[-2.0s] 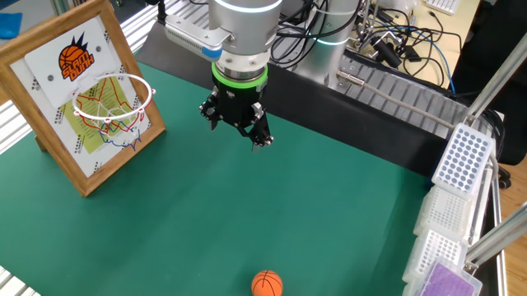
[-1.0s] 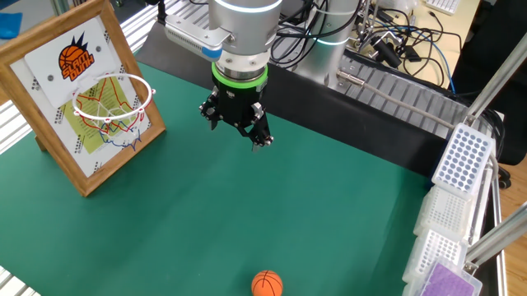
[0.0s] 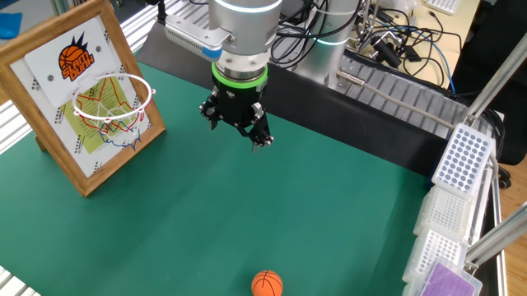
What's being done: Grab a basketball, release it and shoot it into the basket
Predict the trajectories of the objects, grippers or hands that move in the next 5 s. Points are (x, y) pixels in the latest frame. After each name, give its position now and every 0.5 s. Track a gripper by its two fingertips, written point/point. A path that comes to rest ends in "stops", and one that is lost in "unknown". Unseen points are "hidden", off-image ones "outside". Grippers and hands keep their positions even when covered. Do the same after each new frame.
gripper: (255, 149)/(215, 128) (254, 151)/(221, 132) (253, 151)/(237, 141) (257, 161)/(256, 160) (260, 176)/(260, 176) (264, 187)/(264, 187) (267, 186)/(267, 186) stops

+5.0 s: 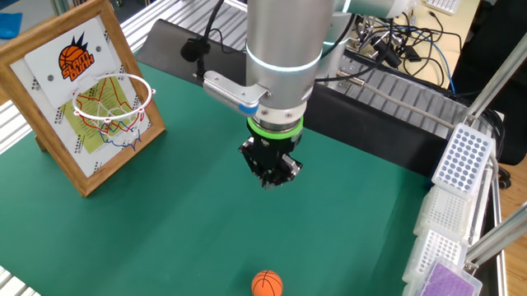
gripper: (269, 187)/(268, 186) (267, 218)/(256, 212) (279, 249)/(249, 228) (280, 266)/(240, 235) (277, 271)/(237, 240) (273, 268)/(241, 244) (266, 263)/(248, 249) (258, 259)/(256, 257) (257, 256)/(257, 256) (257, 256)/(257, 256) (275, 265)/(268, 261)

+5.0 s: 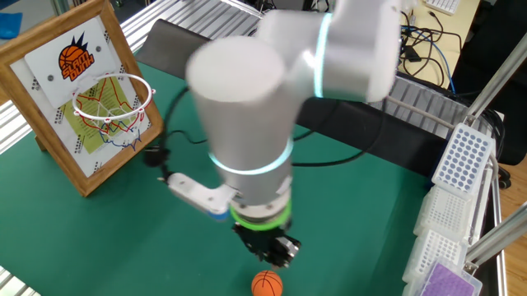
gripper: (275, 265)/(268, 261) (286, 279)/(267, 265) outside/(252, 272) outside/(250, 275) outside/(248, 279) outside/(244, 285) outside/(239, 284) outside/(237, 281) (266, 293)/(232, 274) (265, 280)/(232, 262) (267, 268)/(234, 250)

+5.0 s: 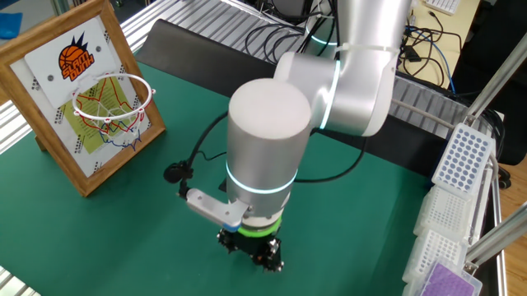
small orange basketball: hidden (263, 241) (267, 239) (269, 236) (264, 231) (252, 222) (243, 213) (237, 198) (234, 194) stops
gripper: (266, 270)/(233, 253) (273, 261)/(241, 243) (282, 253)/(251, 236) (282, 249)/(258, 236) (279, 246)/(260, 236) (270, 241)/(249, 231) (255, 228)/(232, 218) (247, 207)/(224, 198) stops

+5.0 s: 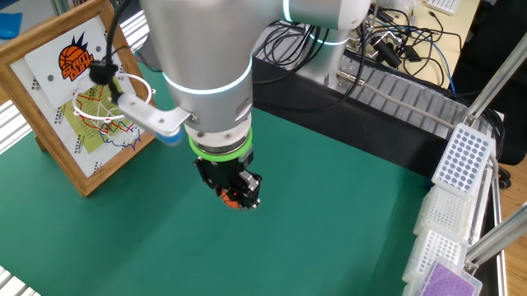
small orange basketball: (234, 195) (231, 186) (221, 170) (191, 131) (170, 107) (147, 94) (127, 88) (146, 110) (268, 221) (374, 280) (405, 222)
gripper: (243, 207)/(223, 195) (243, 203)/(223, 189) (228, 180)/(206, 168) (201, 142)/(177, 132) (180, 117)/(155, 108) (152, 105)/(127, 96) (135, 97)/(111, 88) (133, 97)/(109, 89) (136, 98)/(106, 87) (138, 101)/(113, 93) (150, 109)/(149, 109)

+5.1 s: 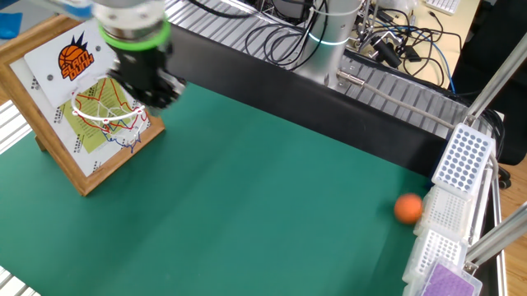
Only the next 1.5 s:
small orange basketball: (408, 209) (401, 160) (373, 170) (338, 182)
gripper: (155, 112)/(155, 112) (178, 130)/(178, 130) (191, 144)/(191, 144) (194, 147)/(194, 147)

